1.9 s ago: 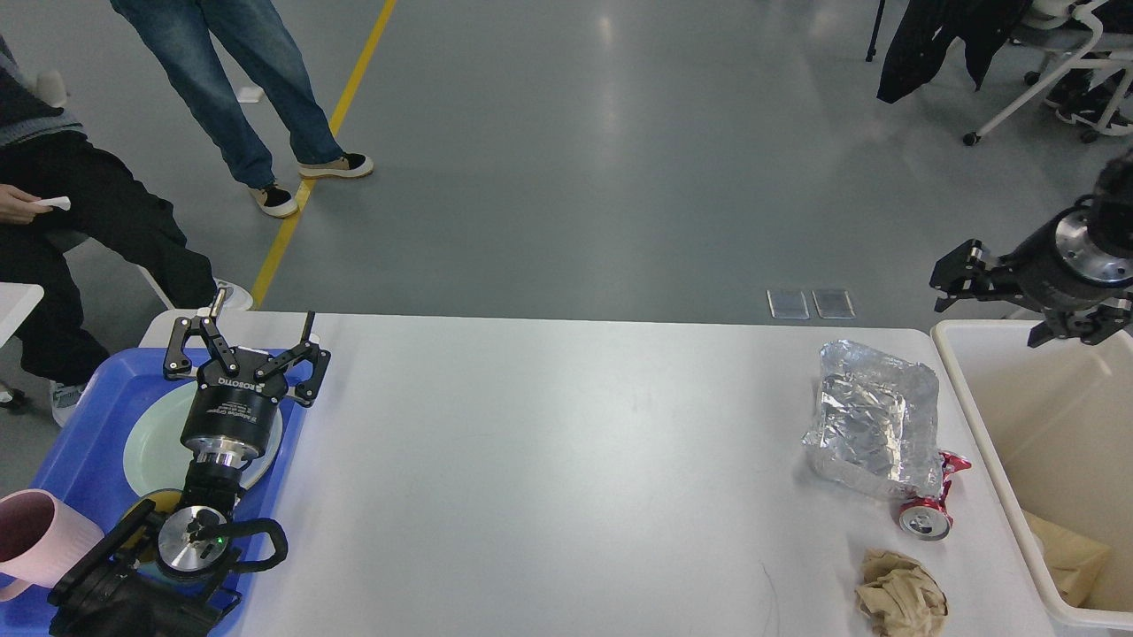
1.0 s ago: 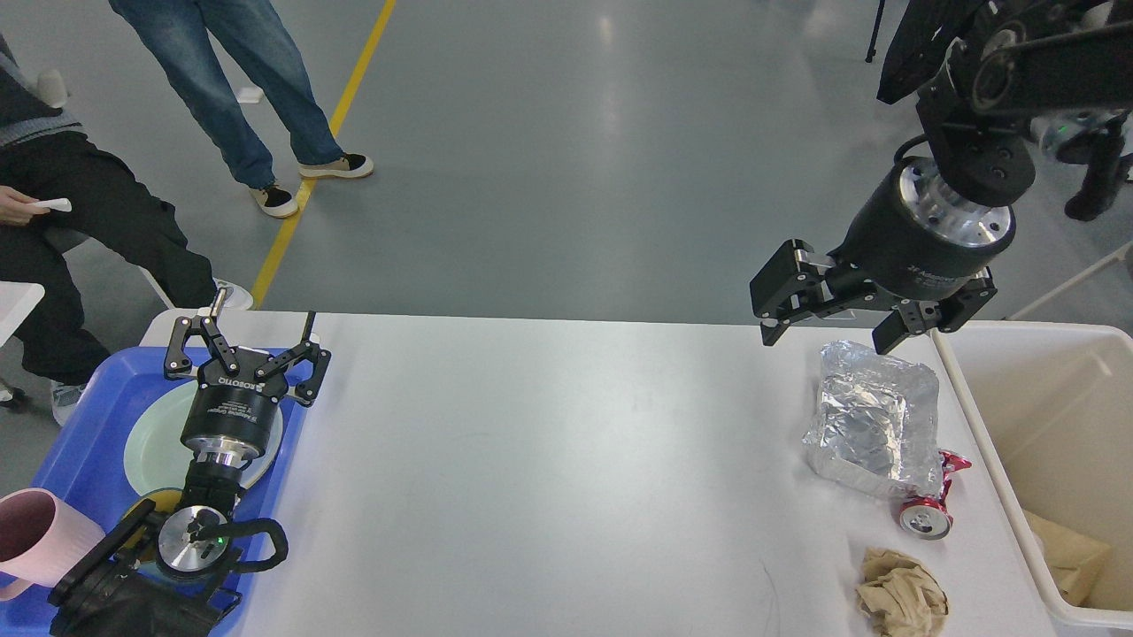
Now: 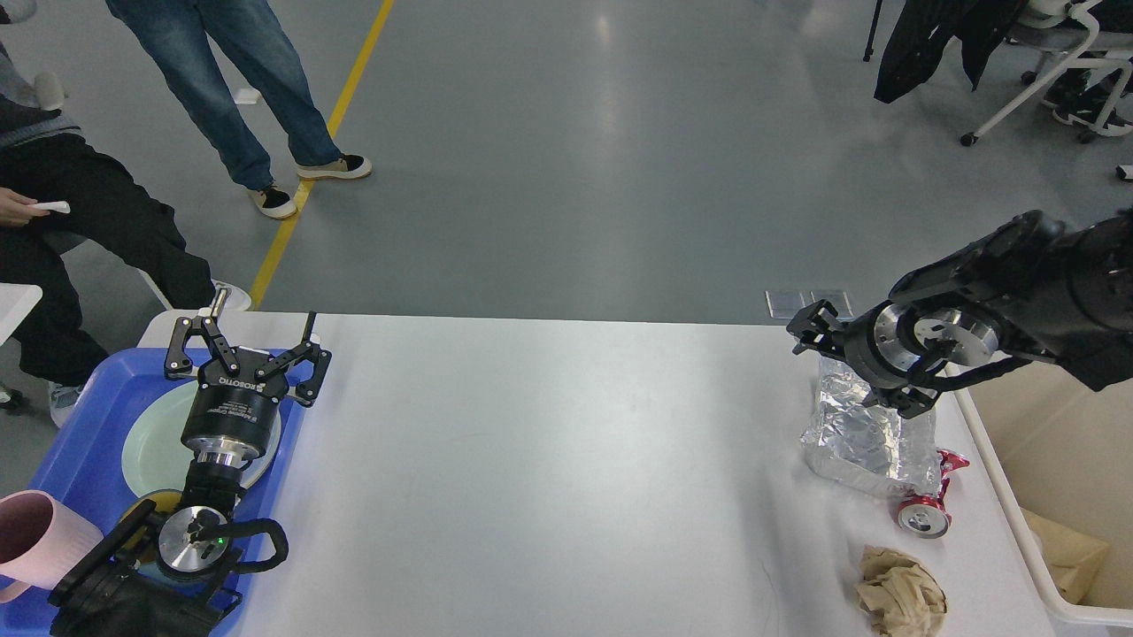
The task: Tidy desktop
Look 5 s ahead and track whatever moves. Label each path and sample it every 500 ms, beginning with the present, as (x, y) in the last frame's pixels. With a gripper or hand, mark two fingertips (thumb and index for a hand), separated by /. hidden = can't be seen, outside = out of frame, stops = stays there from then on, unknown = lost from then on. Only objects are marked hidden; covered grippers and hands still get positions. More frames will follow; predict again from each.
crumpled aluminum foil tray: (873, 418) (873, 418) (873, 418) (873, 418) (873, 418) (871, 418) (868, 413) (865, 390) (891, 350) (972, 322) (1042, 316)
hand on the left: (39, 202)/(50, 212) (34, 195)/(41, 207) (27, 185)/(38, 199) (23, 179)/(37, 192) (12, 181)/(36, 192) outside outside outside (12, 183)/(30, 196) (21, 184)/(36, 198) (27, 185)/(37, 201)
hand on the right: outside (16, 172)/(37, 177) (21, 179)/(36, 186) (17, 175)/(41, 184) (17, 166)/(42, 184) (2, 161)/(8, 182) (2, 161)/(4, 176) (4, 158)/(20, 183) (8, 167)/(37, 193) (16, 175)/(46, 195) (26, 184)/(48, 199)
robot's right gripper: (799, 341)/(861, 388) (754, 371)/(817, 390) (790, 380)/(853, 400) (781, 397)/(840, 417) (800, 396)/(830, 407) (813, 404)/(819, 406) (815, 410)/(815, 410) (788, 386)/(788, 386) (815, 338)/(815, 338) (862, 314)/(862, 314) (919, 300)/(919, 300)

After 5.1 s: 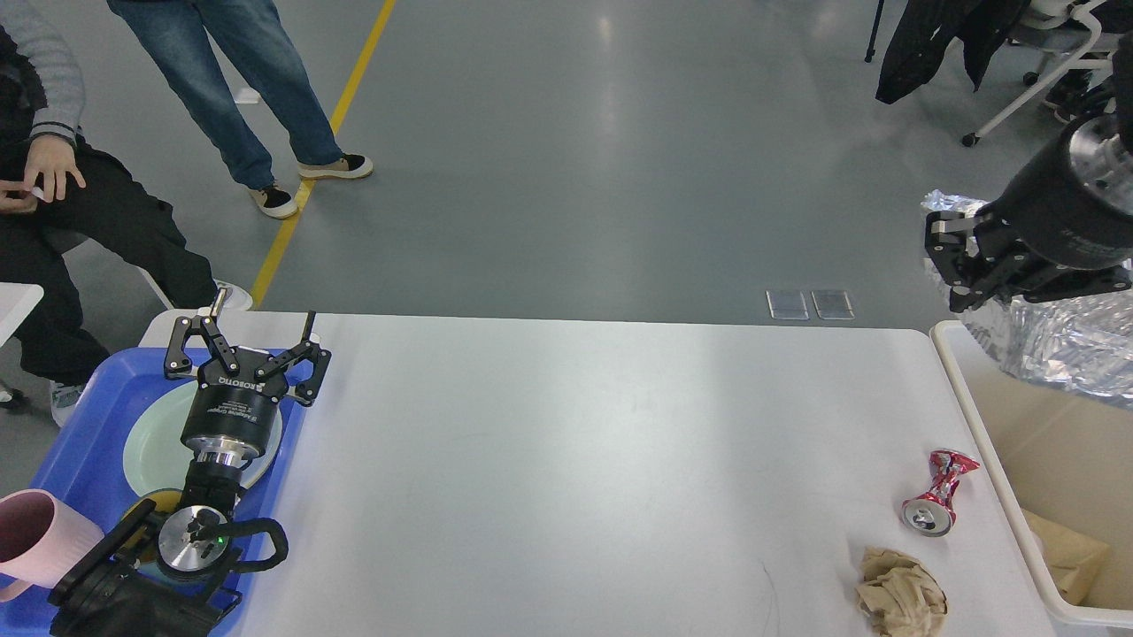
crumpled aluminum foil tray: (1055, 315) hidden hidden (1119, 467) (1119, 467) hidden (1066, 488) (1035, 474) stops
robot's right gripper: (939, 294)/(939, 294) (1101, 311)/(1101, 311) outside (1111, 464)/(1111, 464) (1068, 476)/(1071, 477) (1043, 443)/(1113, 480) (1052, 432)/(1130, 474) (1047, 400)/(1123, 445) (955, 336)/(1048, 359) (847, 349)/(954, 361) (850, 356)/(964, 367)

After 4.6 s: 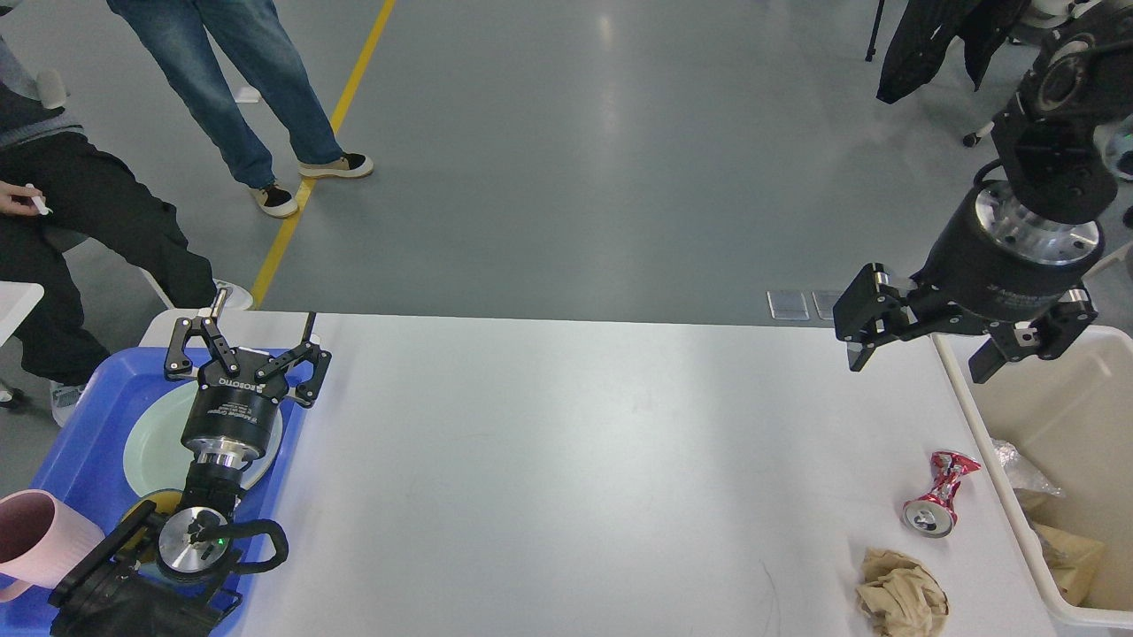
crumpled brown paper: (901, 595) (901, 595) (901, 595) (901, 595) (901, 595) (901, 595) (902, 599) (905, 616) (907, 619) (908, 621) hidden
robot's right gripper: (846, 357)/(957, 367) (857, 355)/(969, 367) (882, 397)/(984, 422) (912, 424)/(999, 453) (905, 434)/(977, 467) (872, 493)/(944, 524) (857, 524)/(929, 558) (858, 552)/(931, 588) (895, 565)/(973, 605) (871, 604)/outside outside

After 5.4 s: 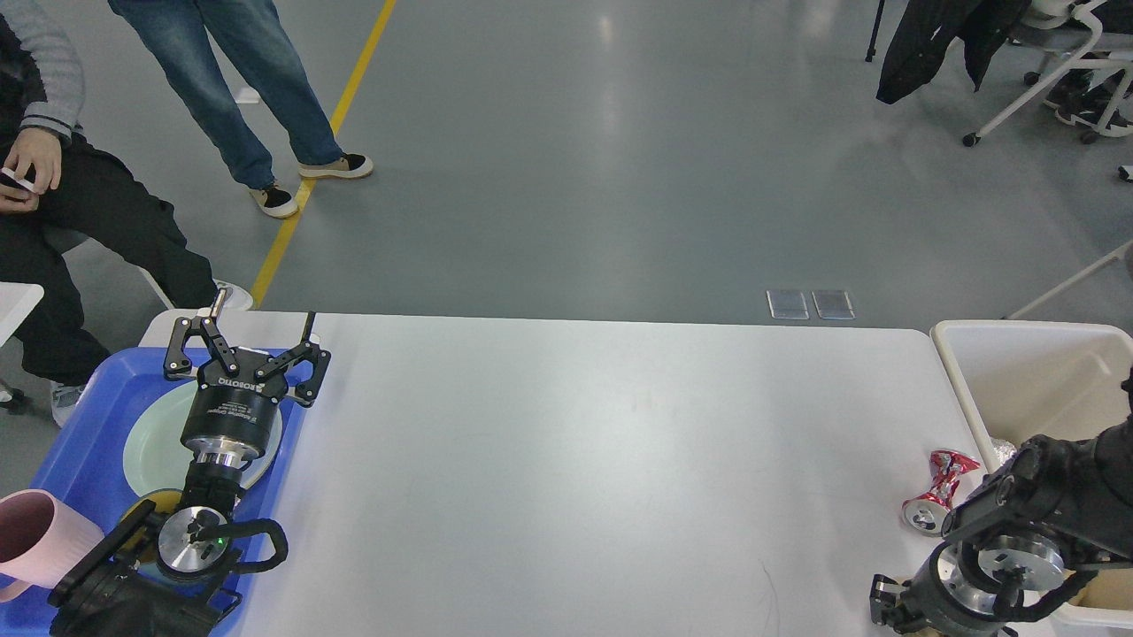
crumpled brown paper: (914, 626) (887, 517) (908, 420) (982, 424) (1078, 442) (1084, 492) (1085, 513) (1062, 526) hidden hidden hidden
robot's right gripper: (906, 635)/(906, 635) (872, 541)/(872, 541) (886, 432)/(886, 432) (1007, 390)/(1007, 390) (1100, 445)/(1100, 445) (1099, 505)/(1099, 505) (1087, 494)/outside (1081, 490)/outside (1039, 441)/(1109, 493) (917, 356)/(1007, 387) (862, 369)/(974, 390)

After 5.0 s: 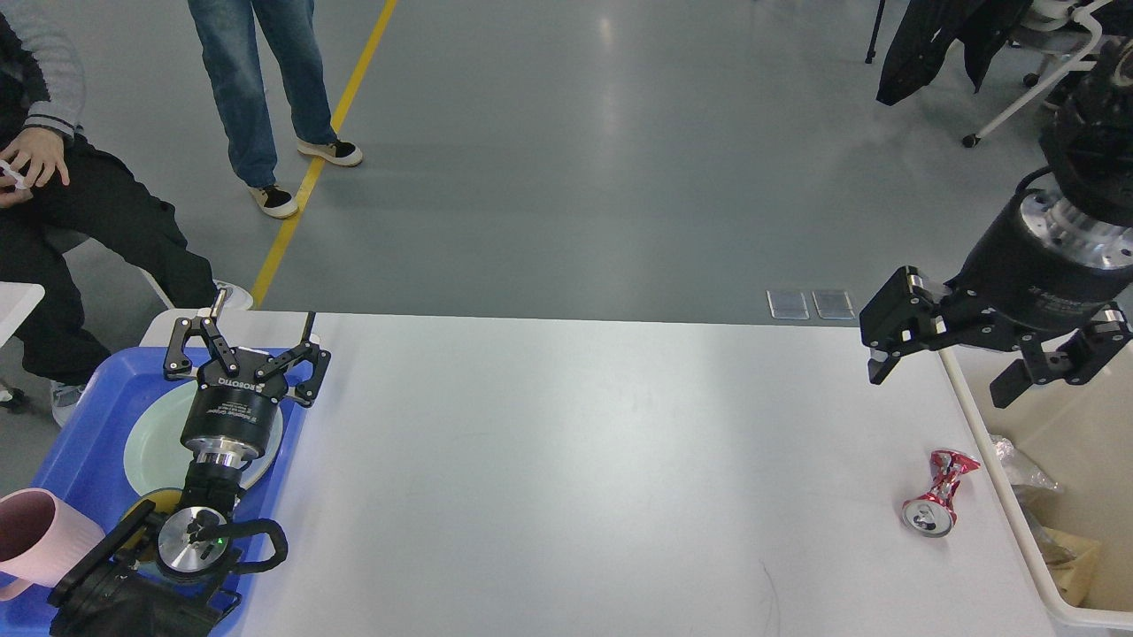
crushed red soda can: (938, 494) (938, 494) (938, 494) (938, 494) (938, 494) (938, 494) (937, 496) (937, 499) (937, 501) (982, 452) (1085, 439)
hand on the right: (5, 163)/(30, 186) (7, 163)/(37, 188) (11, 170)/(42, 195) stops
robot's right gripper: (862, 370)/(974, 390) (875, 361)/(982, 386) (925, 394)/(1013, 429) (924, 445)/(995, 486) (915, 459)/(981, 503) (920, 465)/(972, 501) (928, 477)/(968, 505) (942, 493)/(942, 493) (942, 492)/(942, 492) (974, 441)/(974, 441) (1043, 432)/(1043, 432)

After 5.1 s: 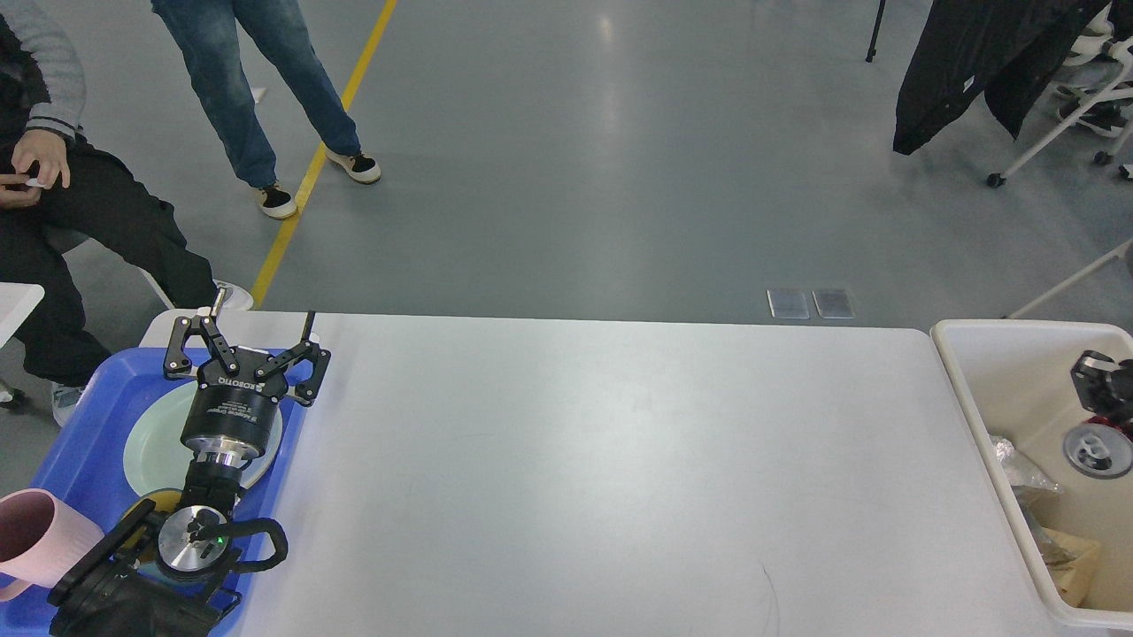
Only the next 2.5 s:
crushed red soda can: (1105, 437) (1115, 492) (1061, 525) (1053, 529) (1056, 552) (1052, 556)
hand on the right: (18, 170)/(42, 186) (33, 165)/(47, 171) (32, 158)/(43, 166) (30, 161)/(42, 172) (39, 157)/(50, 168) (53, 124)/(69, 138)
robot's right gripper: (1075, 427)/(1075, 427) outside (1131, 520)/outside (1109, 491)/outside (1086, 359)/(1113, 428) (969, 195)/(922, 259)

